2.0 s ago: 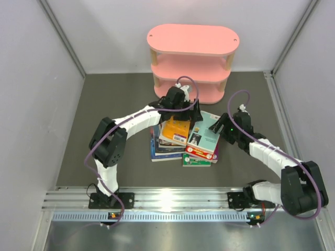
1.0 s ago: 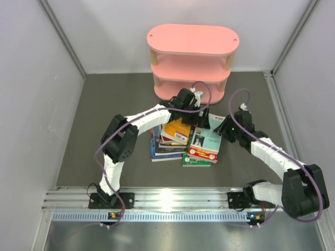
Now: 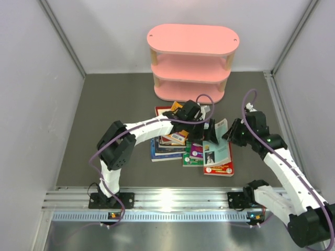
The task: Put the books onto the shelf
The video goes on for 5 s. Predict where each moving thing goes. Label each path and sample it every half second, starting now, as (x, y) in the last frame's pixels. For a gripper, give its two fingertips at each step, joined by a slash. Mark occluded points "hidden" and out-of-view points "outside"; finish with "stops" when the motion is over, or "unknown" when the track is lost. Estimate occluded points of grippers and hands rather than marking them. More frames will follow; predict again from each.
teal book: (217, 143) (215, 150) (213, 146) (209, 130) (206, 113) (203, 103) (203, 100) stops
bright red book: (218, 155) (219, 156) (211, 152) (213, 152) (215, 153) stops
purple book: (205, 142) (205, 141) (197, 138) stops
green book: (197, 148) (196, 147) (187, 143) stops
bright blue book: (166, 141) (166, 141) (159, 139) stops
left gripper: (218, 144)/(202, 142) (216, 141)/(201, 143) (215, 137)/(207, 140) (201, 129)/(191, 133) (187, 121)/(175, 125) (179, 118)/(165, 123) (177, 118)/(164, 123) (175, 119)/(162, 124) (170, 122)/(155, 127) (166, 124)/(151, 129) (163, 124)/(149, 129)
right gripper: (222, 137)/(228, 142) (221, 149)/(227, 151) (215, 146)/(221, 150) (213, 128)/(219, 132) (212, 110)/(217, 113) (210, 98)/(216, 103) (217, 99)/(222, 104) (214, 110)/(218, 112) (198, 116)/(205, 121) (195, 114)/(202, 118) (193, 113)/(199, 118)

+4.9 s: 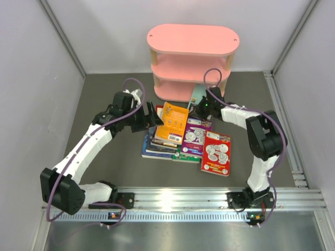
bright red book: (216, 153) (219, 157) (222, 161) (224, 163) stops
purple book: (196, 138) (198, 142) (199, 147) (200, 150) stops
right gripper: (193, 112)/(199, 117) (195, 117)/(200, 122) (197, 122)/(201, 126) (195, 122)/(200, 126) (192, 117)/(198, 122) (194, 113)/(200, 118) (196, 108)/(201, 112) (201, 101)/(206, 105) (216, 97)/(226, 105) (216, 100)/(224, 112) (210, 103)/(214, 113)

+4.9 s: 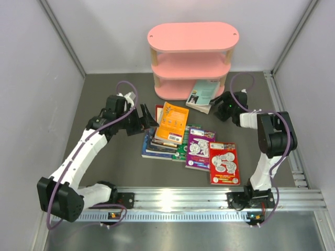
teal book: (203, 95) (203, 95) (201, 92) (204, 89) (206, 89) (207, 89) (206, 86) stops
left gripper: (159, 125)/(145, 132) (158, 126)/(144, 132) (158, 125)/(144, 131) (160, 124)/(147, 130) (161, 124)/(148, 130) (162, 123)/(149, 130) (159, 123)/(145, 131) (160, 125)/(145, 132) (163, 122)/(150, 128) (166, 120)/(153, 125) (169, 118)/(155, 124)
right gripper: (210, 102)/(215, 113) (210, 103)/(213, 112) (207, 100)/(210, 106) (212, 97)/(215, 100) (217, 103)/(220, 105) (212, 111)/(215, 113) (208, 104)/(211, 106) (210, 101)/(212, 103) (198, 104)/(203, 110) (189, 109)/(197, 117) (182, 117)/(194, 123)

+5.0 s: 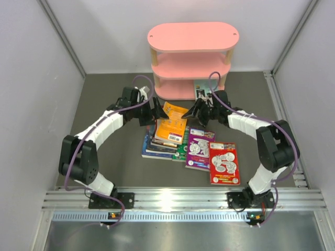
orange book: (172, 123) (172, 123) (173, 121) (179, 108) (184, 106) (191, 107) (195, 104) (203, 91) (205, 85) stops
left gripper: (169, 118)/(155, 123) (170, 117)/(157, 123) (170, 116)/(157, 122) (173, 110)/(162, 116) (176, 105)/(167, 110) (183, 105)/(177, 109) (187, 103)/(183, 107) (194, 90)/(191, 95) (197, 84)/(193, 89) (194, 81)/(191, 94) (194, 87)/(187, 100)
right gripper: (182, 117)/(194, 124) (177, 122)/(189, 128) (180, 120)/(188, 124) (187, 108)/(194, 112) (192, 107)/(198, 112) (201, 105)/(206, 115) (203, 104)/(208, 116) (208, 105)/(214, 116) (210, 105)/(215, 117) (210, 108)/(216, 119) (210, 110)/(215, 122)

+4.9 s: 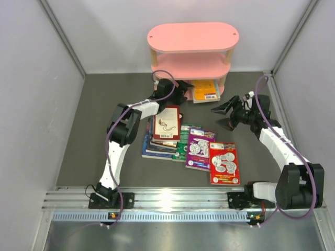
cream book with dark red border: (167, 123) (166, 130) (165, 132) (166, 132) (166, 129) (167, 125) (170, 112) (187, 106) (205, 100) (208, 95) (209, 93)
left gripper: (194, 86)/(187, 99) (190, 95)/(180, 105) (172, 93)/(161, 101) (164, 127)/(152, 131) (163, 135)/(153, 139) (162, 134)/(156, 137) (166, 123)/(161, 126) (184, 115)/(179, 119) (203, 109)/(197, 112) (207, 102)/(201, 105) (208, 93)/(198, 104)
right gripper: (210, 110)/(215, 122) (208, 111)/(213, 122) (188, 121)/(196, 130) (174, 135)/(185, 140) (171, 137)/(181, 143) (170, 137)/(178, 144) (181, 126)/(187, 135) (197, 123)/(203, 133) (214, 121)/(219, 131) (217, 121)/(221, 131) (217, 121)/(221, 131)

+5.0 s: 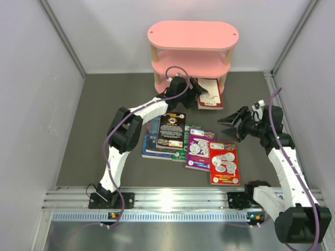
cream book with dark red border: (209, 93) (209, 93) (209, 93) (208, 90) (207, 83) stops
left gripper: (208, 93)/(197, 104) (202, 91)/(192, 102) (192, 87)/(181, 98) (179, 88)/(167, 97) (178, 94)/(165, 100) (173, 99)/(160, 104) (170, 118)/(159, 122) (170, 132)/(161, 134) (169, 133)/(162, 134) (170, 130)/(160, 133) (172, 126)/(159, 131)
right gripper: (217, 121)/(221, 131) (218, 124)/(221, 129) (214, 123)/(217, 125) (206, 113)/(209, 115) (203, 101)/(206, 103) (201, 100)/(207, 106) (188, 114)/(197, 121) (180, 126)/(190, 131) (179, 129)/(190, 133) (179, 130)/(188, 132) (179, 129)/(186, 131)

